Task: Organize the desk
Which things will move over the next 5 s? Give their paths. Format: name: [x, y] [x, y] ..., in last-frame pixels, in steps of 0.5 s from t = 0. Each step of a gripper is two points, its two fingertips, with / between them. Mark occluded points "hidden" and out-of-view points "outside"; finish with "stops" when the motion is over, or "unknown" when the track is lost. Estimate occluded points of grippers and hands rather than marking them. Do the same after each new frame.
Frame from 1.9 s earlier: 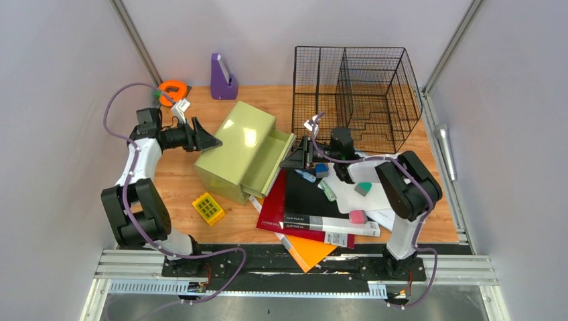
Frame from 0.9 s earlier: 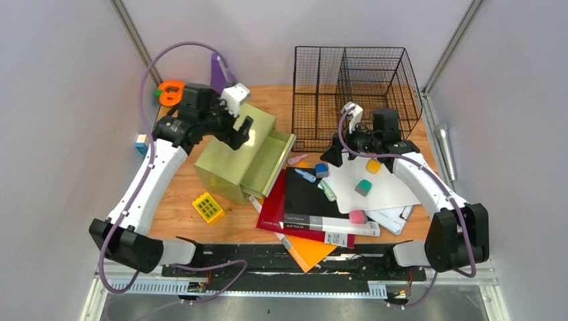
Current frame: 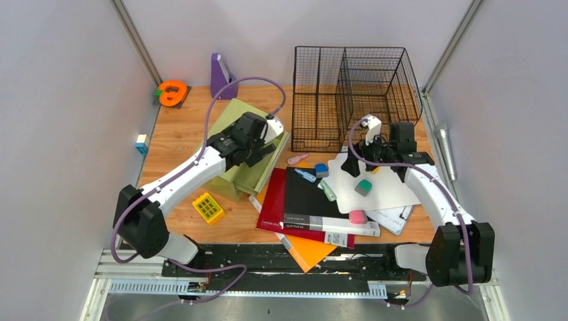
green drawer cabinet: [231, 149] [212, 144] stops
green drawer: [257, 160] [239, 157] stops
teal eraser: [363, 187] [363, 187] hidden hidden [272, 124] hidden [240, 159] stops
robot's left gripper: [233, 132]/[249, 152] [212, 131]/[230, 150] [225, 124]/[245, 141] [209, 123]/[233, 136] [176, 114]/[205, 118] [174, 113]/[203, 117] [179, 114]/[207, 118] [184, 115]/[212, 120] stops
robot's right gripper: [342, 167]/[359, 155] [350, 183]/[367, 170] [358, 194]/[368, 187] [328, 164]/[334, 154] [262, 137]/[267, 126] [252, 148]/[261, 131] [327, 157]/[342, 139] [367, 181]/[384, 168] [369, 171]/[386, 159] [366, 167]/[375, 160] [355, 170]/[362, 161]

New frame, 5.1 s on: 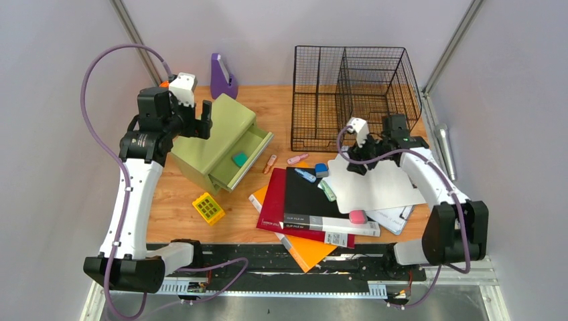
pink eraser: [357, 216] [357, 216] [357, 216] hidden hidden hidden [357, 214] [342, 189] [288, 143] [246, 141] [243, 145]
robot's left gripper: [182, 117]/[210, 122] [180, 117]/[208, 122] [176, 117]/[205, 121] [177, 117]/[206, 121] [190, 117]/[217, 125] [196, 121]/[221, 129] [194, 121]/[220, 129] [194, 120]/[219, 128] [187, 120]/[214, 125] [166, 121]/[194, 120] [168, 121]/[196, 120]
robot's right gripper: [347, 168]/[354, 158] [272, 143]/[275, 129] [236, 150]/[239, 136] [271, 154]/[280, 129] [351, 203]/[363, 182] [354, 223]/[364, 204] [354, 220]/[357, 213] [341, 192]/[345, 184] [277, 143]/[279, 134] [239, 144]/[242, 135] [251, 154]/[259, 131]

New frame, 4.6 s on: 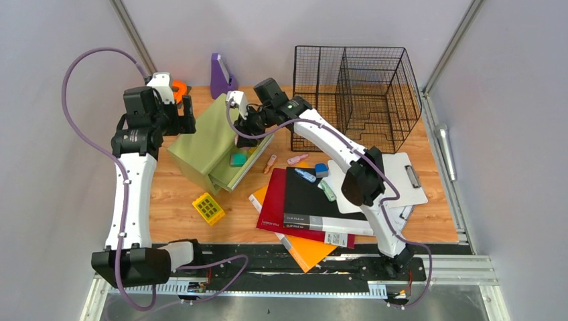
green drawer: [239, 157] [239, 157] [239, 157] [239, 157] [239, 157] [239, 157] [239, 157] [239, 157] [235, 155] [226, 152] [218, 148]
pink eraser: [241, 141] [243, 146] [244, 151] [246, 155] [246, 155] [246, 155] [246, 156] [246, 156] [243, 154] [240, 153] hidden
blue eraser: [321, 169] [321, 169] [321, 169] [321, 169] hidden hidden hidden [242, 141] hidden hidden hidden
robot's left gripper: [165, 121]/[194, 120] [168, 121]/[196, 120] [172, 123]/[199, 123] [170, 123]/[198, 124] [171, 123]/[198, 124] [171, 123]/[198, 124] [171, 123]/[198, 124] [171, 123]/[198, 123] [176, 122]/[203, 123] [184, 124]/[208, 122] [188, 127]/[211, 124]
robot's right gripper: [239, 145]/[242, 135] [256, 155]/[264, 132] [312, 174]/[319, 152] [320, 178]/[324, 157] [322, 176]/[324, 164] [292, 145]/[294, 132] [251, 147]/[254, 132] [255, 153]/[261, 131] [263, 166]/[268, 153] [242, 157]/[249, 145] [234, 158]/[246, 147]

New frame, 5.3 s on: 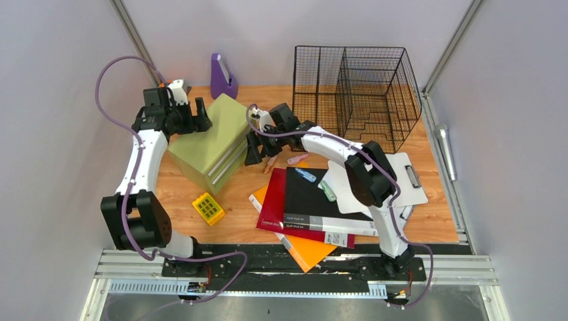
green drawer cabinet: [212, 144] [212, 144] [217, 145] [221, 145] stops
robot's left gripper: [189, 127]/[212, 124] [191, 127]/[211, 123] [195, 130]/[214, 126] [199, 133]/[217, 133] [200, 135]/[218, 136] [199, 137]/[218, 137] [189, 143]/[211, 141] [197, 128]/[221, 135] [201, 127]/[225, 135] [214, 138]/[236, 151] [217, 140]/[239, 156]
robot's right gripper: [246, 163]/[260, 156] [249, 154]/[258, 156] [244, 154]/[250, 157] [244, 148]/[248, 151] [244, 150]/[246, 152] [248, 151]/[250, 153] [255, 151]/[256, 151] [253, 149]/[256, 150] [248, 151]/[251, 153] stops

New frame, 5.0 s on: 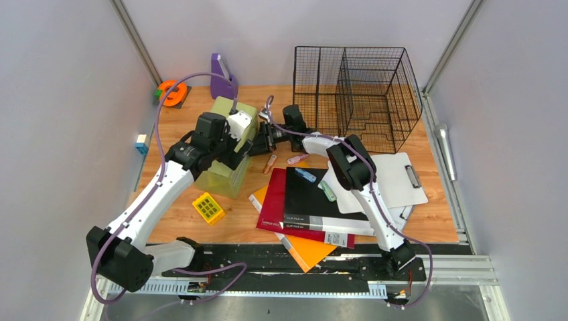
green drawer cabinet: [223, 147] [222, 147] [221, 146] [220, 146] [220, 146] [220, 146] [216, 145] [214, 145] [212, 145] stops
green drawer: [226, 152] [226, 151] [224, 151] [224, 151] [224, 151] [224, 151] [220, 149] [217, 148] [215, 148] stops
robot's left gripper: [217, 140]/[239, 156] [217, 142]/[238, 158] [216, 140]/[237, 156] [214, 140]/[236, 155] [216, 140]/[237, 156] [216, 140]/[237, 156] [213, 139]/[234, 155] [210, 140]/[231, 156] [210, 141]/[231, 157] [207, 142]/[228, 158] [206, 144]/[227, 160]
robot's right gripper: [247, 152]/[249, 154] [244, 151]/[247, 153] [243, 148]/[244, 150] [244, 147]/[246, 149] [250, 151]/[250, 151] [248, 147]/[249, 148] [244, 144]/[245, 145] [239, 146]/[241, 147] stops

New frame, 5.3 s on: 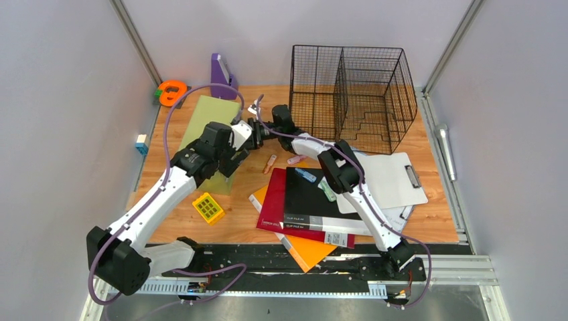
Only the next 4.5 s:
robot's left gripper: [207, 145]/[228, 162] [207, 142]/[229, 159] [203, 141]/[226, 156] [199, 140]/[222, 155] [179, 133]/[207, 140] [175, 141]/[200, 138] [184, 141]/[206, 137] stops

